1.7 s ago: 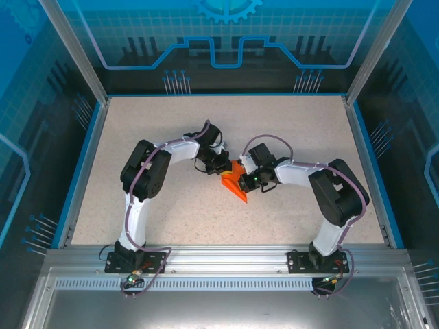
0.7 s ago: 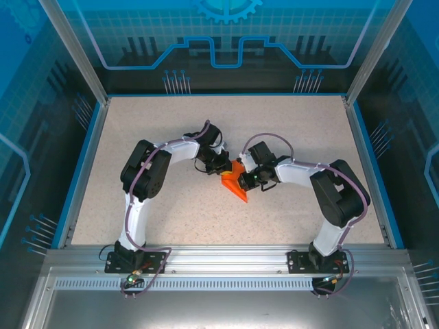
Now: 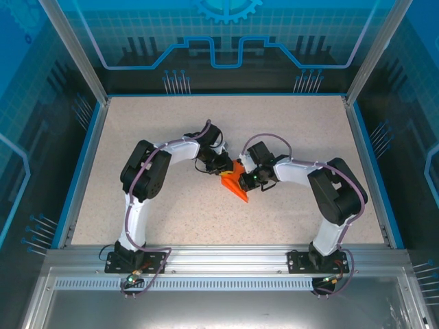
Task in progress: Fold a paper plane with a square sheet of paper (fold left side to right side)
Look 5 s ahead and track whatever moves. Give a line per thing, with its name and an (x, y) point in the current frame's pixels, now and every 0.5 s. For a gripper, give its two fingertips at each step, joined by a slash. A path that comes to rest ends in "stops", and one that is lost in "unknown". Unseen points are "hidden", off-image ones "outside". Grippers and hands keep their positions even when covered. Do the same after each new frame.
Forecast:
robot's left gripper: (229, 174)/(232, 173) (222, 166)/(224, 165) (231, 182)/(232, 182) (231, 185)/(232, 184) (229, 187)/(230, 187) stops
robot's right gripper: (242, 185)/(242, 185) (241, 185)/(241, 185) (240, 185)/(241, 185) (241, 185)/(241, 185) (241, 185)/(241, 185) (238, 183)/(241, 182) (238, 178)/(242, 177) (234, 197)/(237, 196) (237, 198)/(240, 198) (242, 201)/(244, 201) (251, 208)/(253, 208)

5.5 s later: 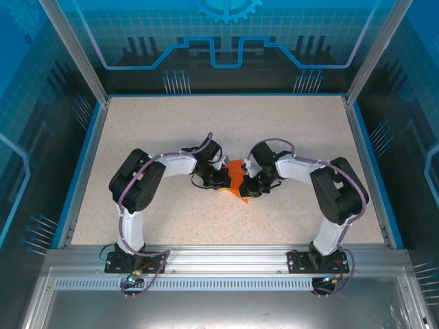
robot's left gripper: (228, 189)/(229, 188) (225, 189)/(226, 189) (237, 192)/(238, 192) (237, 195)/(237, 195) (232, 191)/(233, 191) (219, 183)/(219, 183) (205, 179)/(210, 178) (210, 181)/(218, 177) (218, 188)/(226, 184) (226, 185)/(230, 182) (229, 179)/(233, 177)
robot's right gripper: (241, 197)/(242, 197) (243, 200)/(243, 200) (243, 200)/(243, 200) (243, 200)/(243, 200) (243, 200)/(243, 200) (243, 200)/(243, 200) (243, 198)/(246, 198) (243, 184)/(253, 182) (245, 183)/(254, 181) (246, 182)/(256, 181) (244, 190)/(256, 184)

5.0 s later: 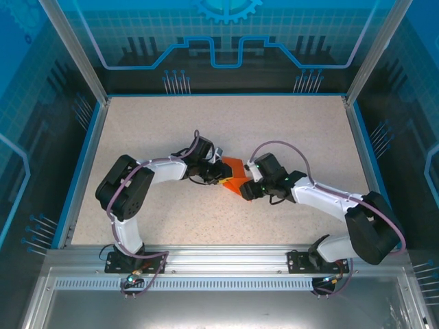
robot's left gripper: (229, 179)/(233, 177) (231, 175)/(235, 173) (231, 175)/(235, 173) (224, 173)/(232, 168) (216, 165)/(223, 160) (221, 181)/(226, 178) (227, 183)/(233, 180) (230, 184)/(236, 180) stops
robot's right gripper: (244, 190)/(255, 184) (238, 196)/(248, 189) (240, 192)/(247, 187) (242, 191)/(244, 190) (242, 193)/(243, 192) (241, 191)/(242, 191) (241, 193)/(241, 193) (241, 193)/(241, 193) (240, 193)/(242, 193) (241, 187)/(245, 187) (239, 183)/(241, 183)

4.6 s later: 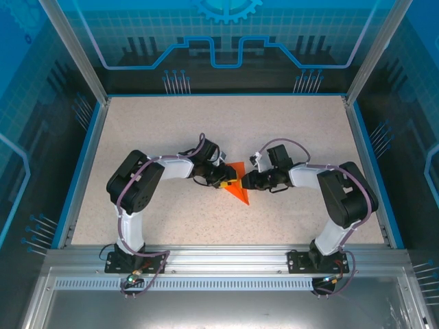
robot's left gripper: (230, 184)/(236, 181) (230, 184)/(236, 181) (230, 184)/(236, 181) (230, 184)/(236, 181) (230, 184)/(236, 181) (237, 172)/(240, 171) (240, 176)/(242, 175) (237, 180)/(239, 178) stops
robot's right gripper: (240, 185)/(244, 186) (240, 183)/(241, 184) (244, 184)/(244, 184) (245, 182)/(245, 182) (246, 184)/(246, 184) (246, 184)/(246, 184) (246, 183)/(246, 183) (246, 183)/(246, 183) (245, 178)/(249, 178) (236, 191)/(239, 191) (239, 195)/(243, 195)

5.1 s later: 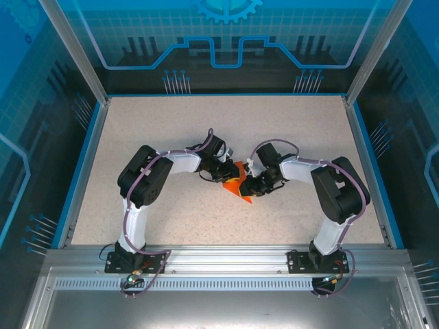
robot's left gripper: (236, 180)/(239, 179) (236, 180)/(239, 178) (236, 180)/(239, 179) (237, 181)/(239, 180) (237, 182)/(239, 181) (236, 181)/(238, 180) (236, 181)/(238, 180) (234, 179)/(236, 178) (225, 164)/(227, 163) (219, 164)/(221, 163) (236, 183)/(239, 182)
robot's right gripper: (240, 195)/(244, 196) (241, 197)/(245, 198) (241, 199)/(245, 199) (242, 202)/(245, 203) (243, 205)/(246, 205) (249, 213)/(250, 213) (240, 196)/(241, 196) stops

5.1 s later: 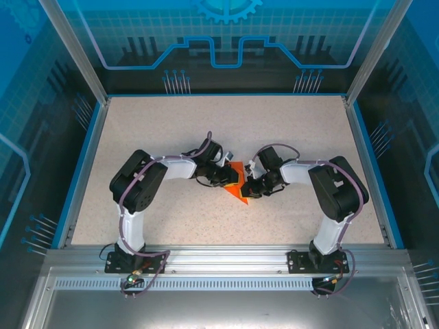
orange folded paper: (234, 180) (234, 180) (235, 181) (235, 181) (235, 181) (235, 182) (236, 181) (238, 145) (239, 126) stops
robot's left gripper: (237, 184)/(239, 183) (238, 185)/(240, 184) (236, 182)/(238, 182) (229, 171)/(232, 170) (219, 166)/(224, 162) (229, 173)/(233, 170) (237, 170)/(238, 169) (235, 123)/(236, 123) (238, 113)/(238, 113) (239, 112)/(240, 111) (226, 119)/(232, 116)
robot's right gripper: (241, 197)/(241, 197) (241, 197)/(242, 197) (242, 197)/(242, 197) (242, 198)/(242, 199) (246, 179)/(258, 178) (251, 172)/(269, 173) (257, 165)/(271, 169) (270, 149)/(277, 156) (252, 134)/(254, 137) (244, 134)/(244, 136) (245, 136)/(246, 136)

